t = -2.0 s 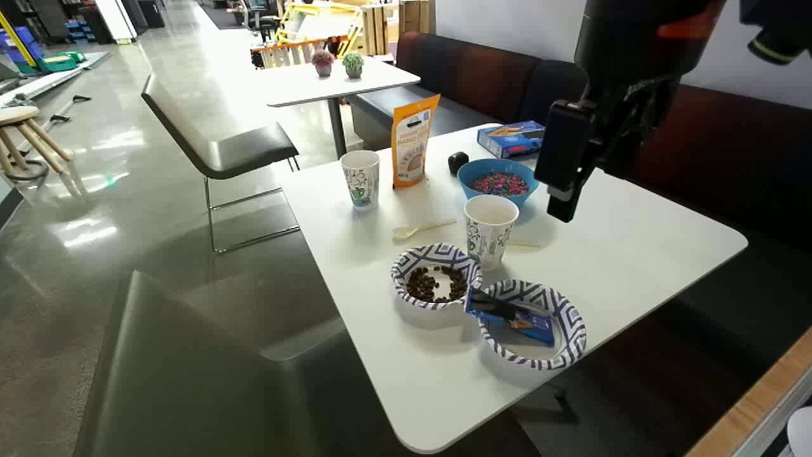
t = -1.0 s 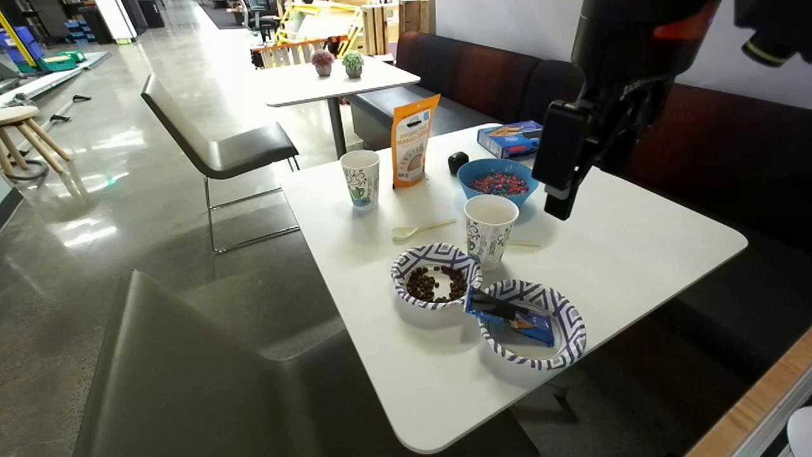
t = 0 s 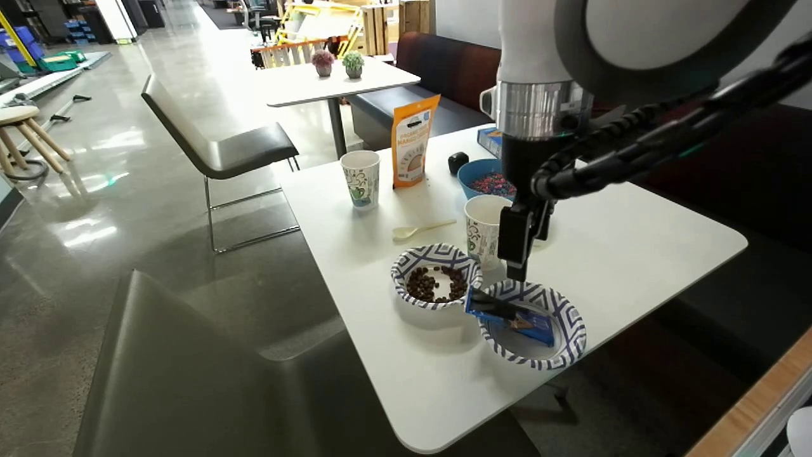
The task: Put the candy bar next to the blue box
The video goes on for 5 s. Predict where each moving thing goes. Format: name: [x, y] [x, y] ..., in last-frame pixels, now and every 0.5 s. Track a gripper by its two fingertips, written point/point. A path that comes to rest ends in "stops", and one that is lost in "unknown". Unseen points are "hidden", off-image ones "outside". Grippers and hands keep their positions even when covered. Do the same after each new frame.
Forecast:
blue wrapped candy bar: [510, 316] [510, 316] [510, 316] [510, 316] [510, 315] [508, 314] [505, 314] [513, 313] [531, 311] [538, 268] [553, 238]
gripper: [537, 237]/[518, 275] [525, 249]/[506, 287] [529, 260]/[515, 301] [519, 281]/[506, 315] [512, 299]/[502, 329] [508, 311]/[500, 335] [504, 316]/[501, 328] [506, 318]/[503, 329] [528, 324]/[527, 328] [524, 274]/[521, 277] [545, 257]/[541, 260]

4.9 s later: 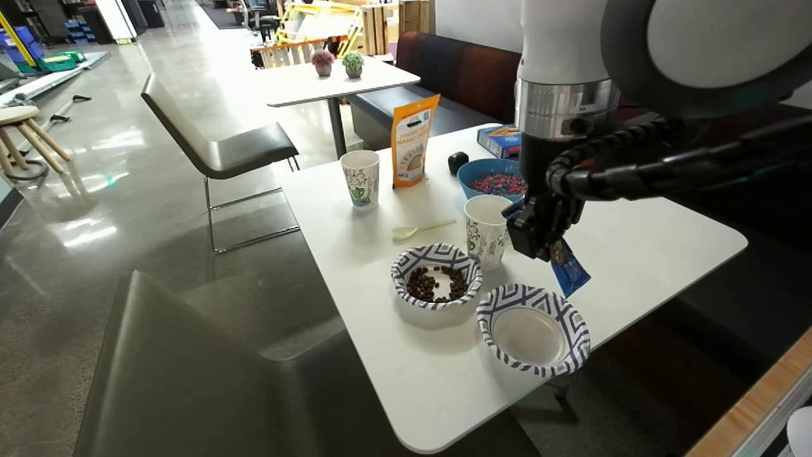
blue wrapped candy bar: [547, 248] [569, 213] [590, 182] [604, 161] [589, 145] [571, 134] [565, 145] stops
gripper: [544, 257]/[541, 260] [548, 226]/[544, 228] [587, 183]/[583, 183] [596, 168]/[592, 168] [585, 150]/[581, 150] [566, 130]/[562, 130] [570, 155]/[566, 155] [561, 140]/[558, 140] [573, 137]/[570, 137] stops

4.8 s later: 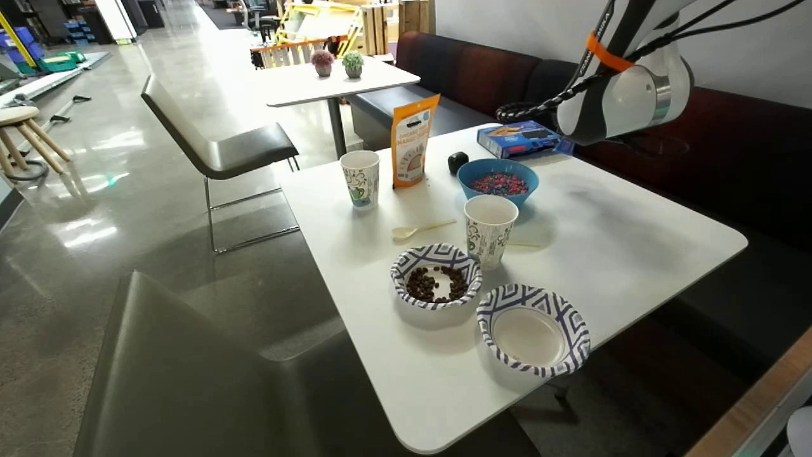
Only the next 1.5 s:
blue wrapped candy bar: [567, 141] [562, 150] [557, 159] [553, 165]
gripper: [570, 133]/[567, 132] [577, 129]/[563, 127] [588, 127]/[551, 122] [615, 134]/[570, 132]

